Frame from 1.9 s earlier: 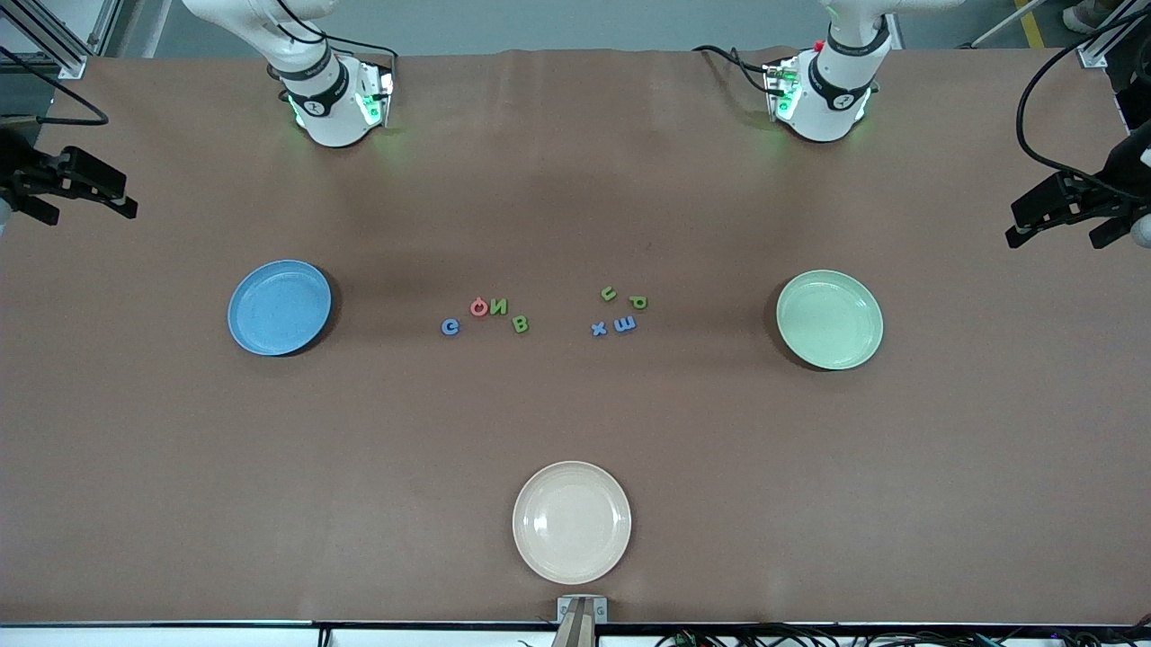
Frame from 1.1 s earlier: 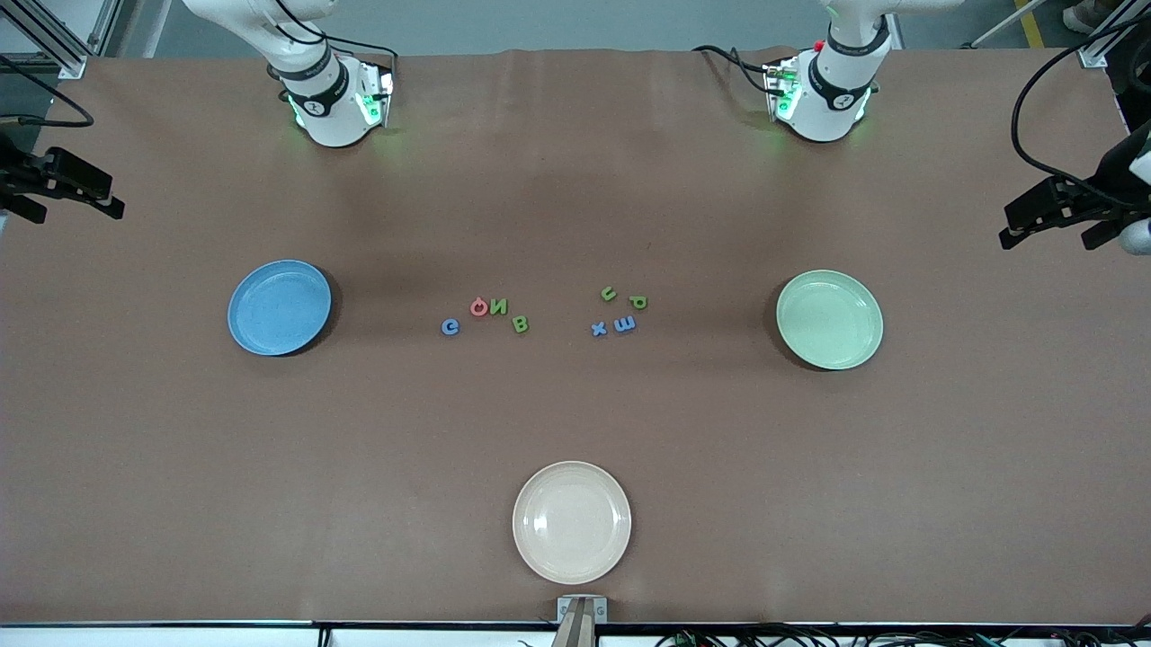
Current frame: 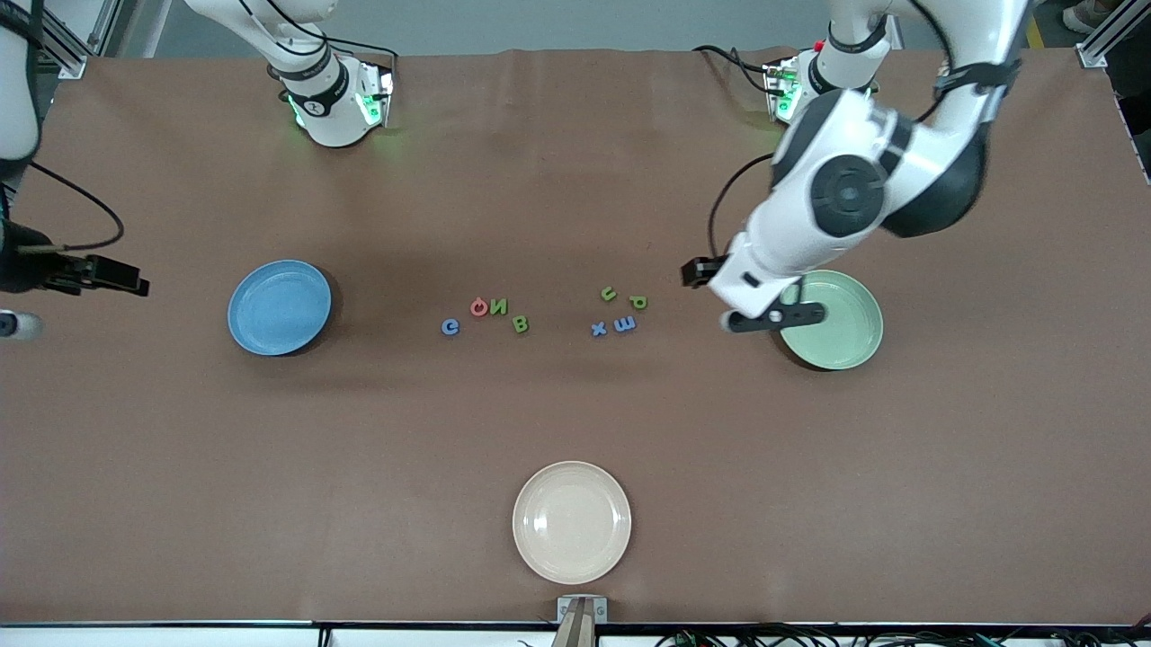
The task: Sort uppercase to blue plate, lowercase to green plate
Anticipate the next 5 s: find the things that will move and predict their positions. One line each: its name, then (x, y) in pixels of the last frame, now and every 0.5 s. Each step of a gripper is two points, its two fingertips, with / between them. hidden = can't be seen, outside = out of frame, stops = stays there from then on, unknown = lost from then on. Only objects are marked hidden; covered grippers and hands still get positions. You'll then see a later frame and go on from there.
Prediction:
robot's left gripper: (695, 283)/(752, 277) (638, 289)/(689, 285) (624, 301)/(668, 300) (621, 300)/(656, 300) (625, 304)/(655, 304) (625, 305)/(650, 306) (631, 307)/(645, 306) (632, 307)/(645, 306) (665, 308)/(678, 307) (734, 310)/(748, 309) (805, 307)/(818, 307)
robot's right gripper: (83, 289)/(146, 289) (162, 285)/(220, 299) (269, 260)/(315, 298) (354, 251)/(384, 298) (440, 241)/(456, 287) (477, 252)/(485, 295) (489, 277)/(495, 317) (487, 286)/(491, 323) (488, 292)/(491, 323) stops

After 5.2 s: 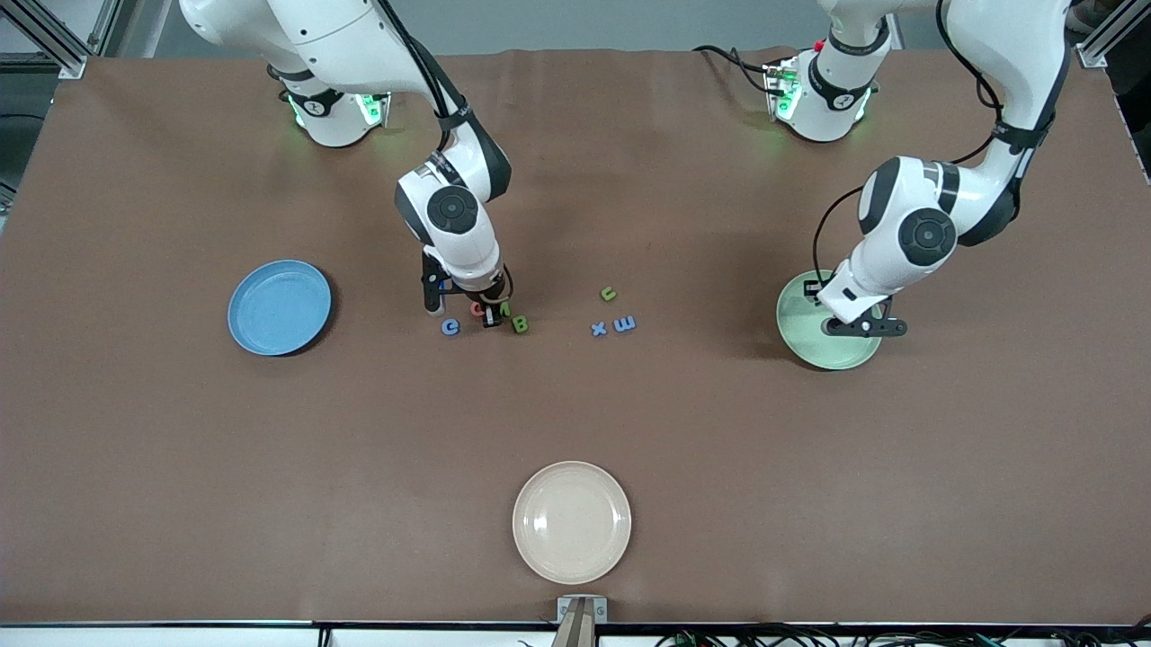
green uppercase N: (502, 309) (478, 304) (398, 285) (293, 270) (265, 280) (280, 295) (284, 300) hidden (284, 300) stops
robot's left gripper: (818, 303)/(832, 303) (837, 296)/(851, 296) (833, 296)/(851, 296) (796, 302)/(843, 305) (708, 313)/(755, 308) (634, 320)/(677, 306) (616, 331)/(657, 312) (609, 331)/(648, 314) stops
robot's right gripper: (495, 305)/(497, 320) (480, 297)/(483, 313) (386, 275)/(395, 292) (276, 266)/(289, 280) (238, 271)/(251, 283) (235, 270)/(255, 289) (247, 264)/(283, 297) (334, 262)/(359, 304) (432, 266)/(448, 309) (491, 287)/(506, 330) (509, 302)/(526, 343)

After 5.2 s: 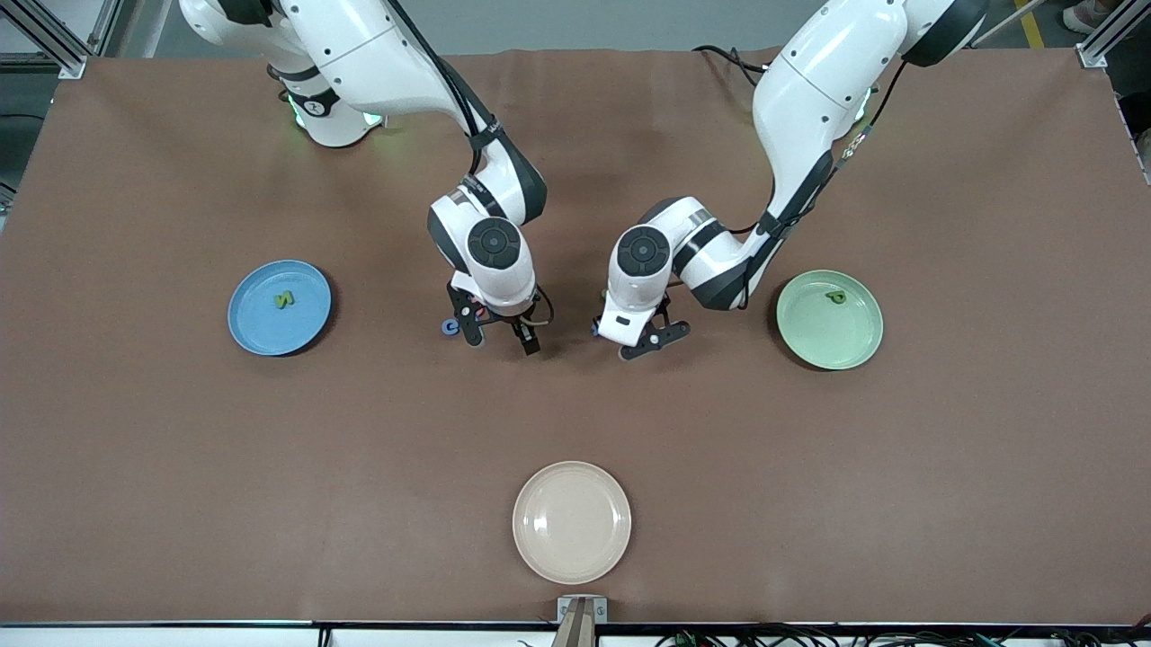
green uppercase B: hidden hidden hidden hidden hidden hidden (307, 277) (283, 291) (304, 311) hidden hidden
robot's left gripper: (615, 332)/(641, 320) (616, 331)/(633, 324) (632, 332)/(650, 325) (697, 316)/(718, 311) (771, 305)/(792, 303) (807, 306)/(827, 304) (799, 301)/(819, 299) (786, 305)/(824, 301) (731, 315)/(779, 310) (667, 296)/(715, 293) (635, 275)/(682, 273)
robot's right gripper: (512, 304)/(529, 344) (513, 307)/(531, 345) (518, 317)/(530, 342) (521, 320)/(528, 334) (472, 296)/(482, 311) (361, 273)/(375, 286) (296, 270)/(310, 283) (258, 275)/(273, 287) (244, 265)/(283, 297) (257, 270)/(295, 303) (316, 285)/(348, 321)

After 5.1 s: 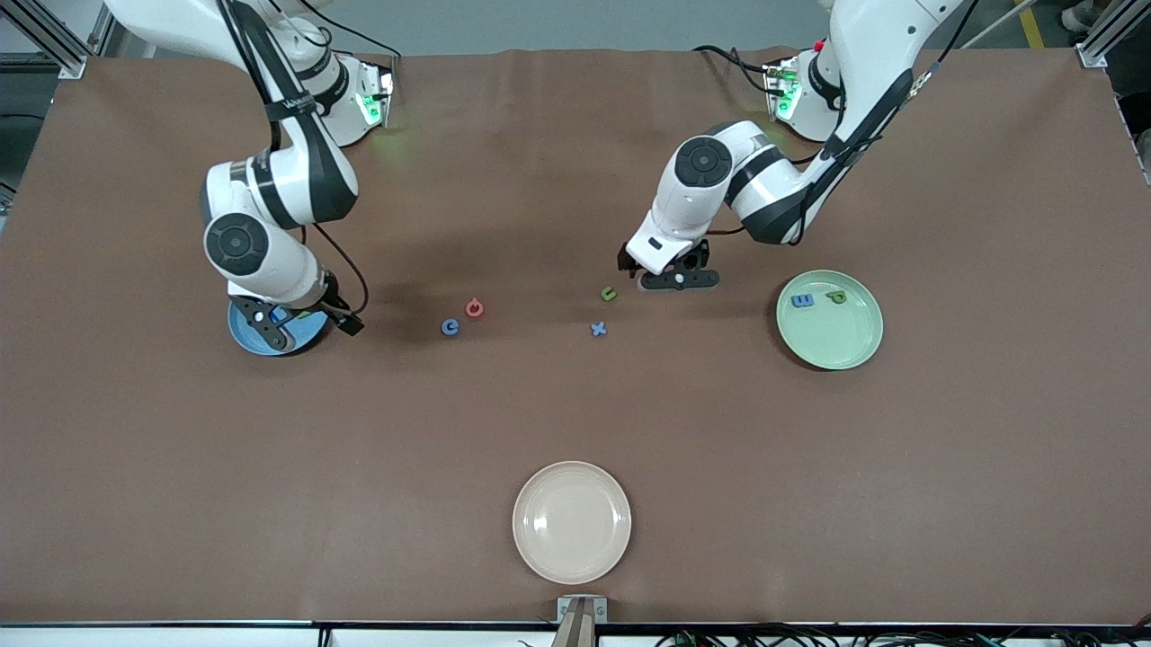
robot's left gripper: (632, 275)/(679, 273) (603, 286)/(647, 282) (591, 297)/(634, 291) (590, 299)/(623, 294) (592, 298)/(620, 294) (601, 297)/(615, 295) (614, 303)/(628, 301) (676, 312)/(691, 310) (752, 315)/(767, 313) (815, 325)/(830, 324) (843, 326)/(859, 325)
robot's right gripper: (323, 287)/(354, 323) (362, 304)/(391, 338) (398, 307)/(424, 341) (420, 311)/(443, 346) (433, 312)/(452, 343) (439, 316)/(454, 342) (444, 319)/(457, 342) (444, 322)/(453, 335) (351, 305)/(365, 315) (284, 310)/(300, 316) (273, 305)/(314, 323)

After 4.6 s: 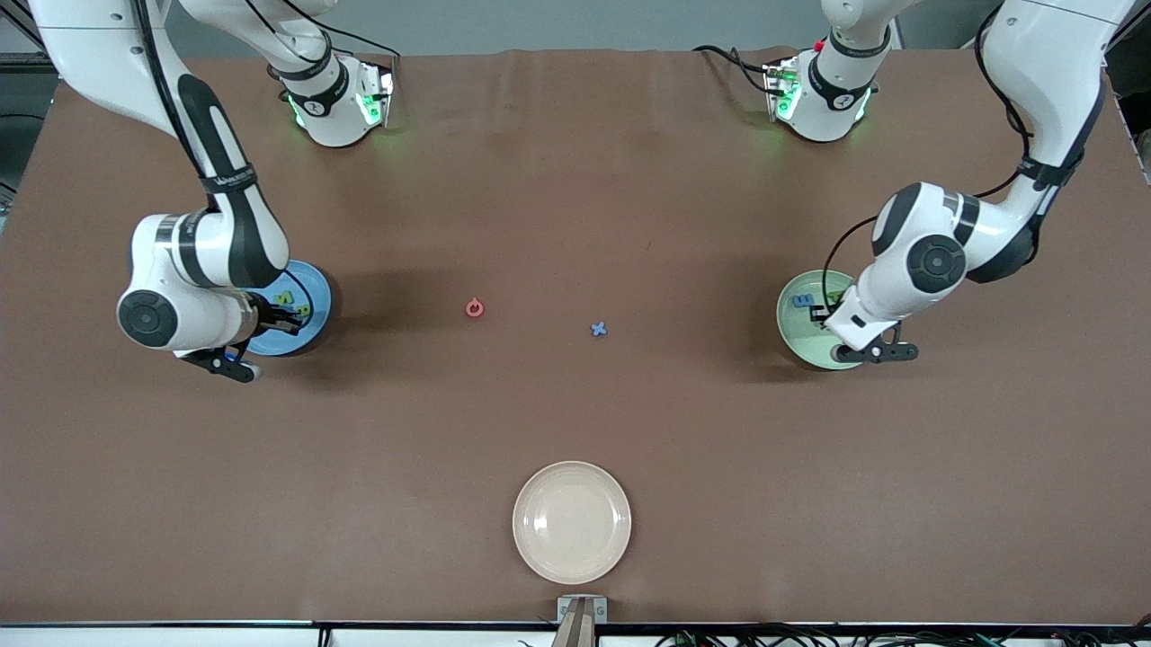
robot's left gripper: (824, 326)/(839, 325) (843, 327)/(859, 327) (837, 330)/(855, 330) (819, 332)/(859, 333) (739, 335)/(787, 331) (652, 337)/(698, 326) (596, 341)/(639, 325) (582, 337)/(624, 322) (583, 333)/(614, 321) (589, 333)/(606, 327) (594, 333)/(606, 329)
robot's right gripper: (277, 310)/(295, 317) (281, 304)/(323, 325) (382, 302)/(414, 336) (430, 294)/(456, 330) (446, 290)/(470, 324) (456, 293)/(480, 325) (464, 298)/(483, 322) (467, 301)/(482, 320) (469, 304)/(480, 318) (469, 304)/(479, 317) (445, 300)/(456, 312)

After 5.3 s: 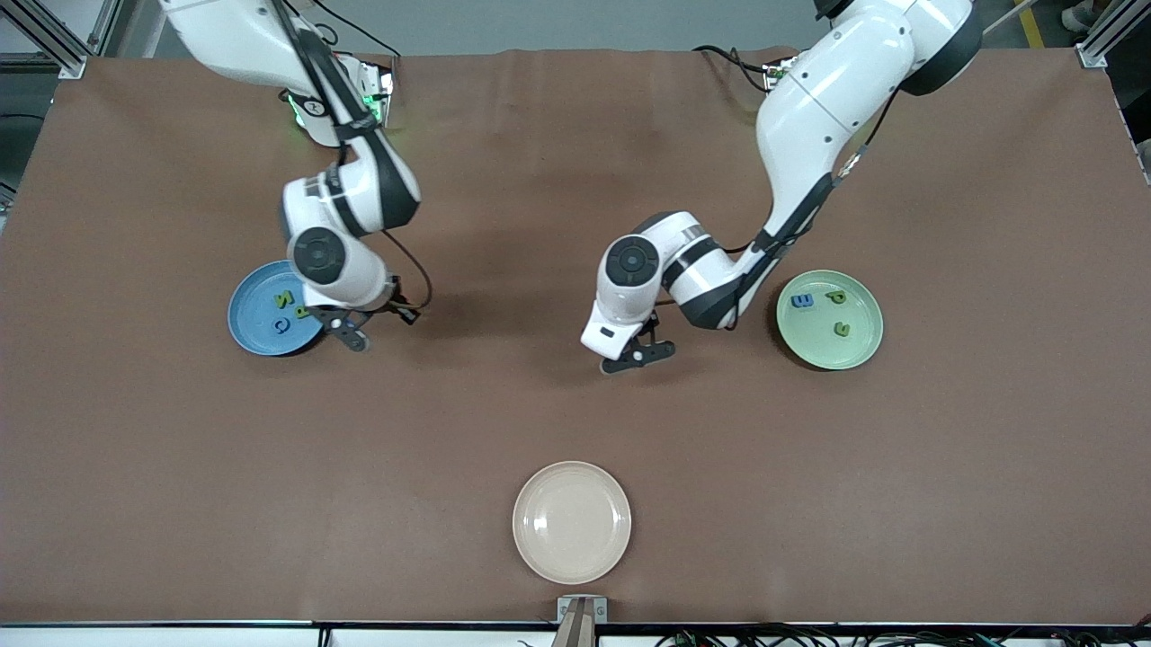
red uppercase Q: hidden hidden (284, 283) (311, 295) stops
robot's left gripper: (612, 345)/(625, 341) (676, 337)/(690, 334) (759, 324)/(772, 322) (812, 324)/(826, 323) (822, 327)/(835, 326) (814, 327)/(840, 326) (813, 332)/(860, 329) (815, 334)/(863, 330) (827, 326)/(875, 327) (891, 302)/(943, 302) (977, 265)/(1041, 259)
robot's right gripper: (390, 298)/(404, 310) (311, 292)/(327, 302) (251, 271)/(276, 286) (222, 265)/(269, 287) (151, 271)/(211, 281) (85, 268)/(153, 275) (61, 270)/(129, 275) (57, 271)/(126, 275) (30, 271)/(103, 276) (27, 257)/(99, 263) (31, 249)/(102, 255)

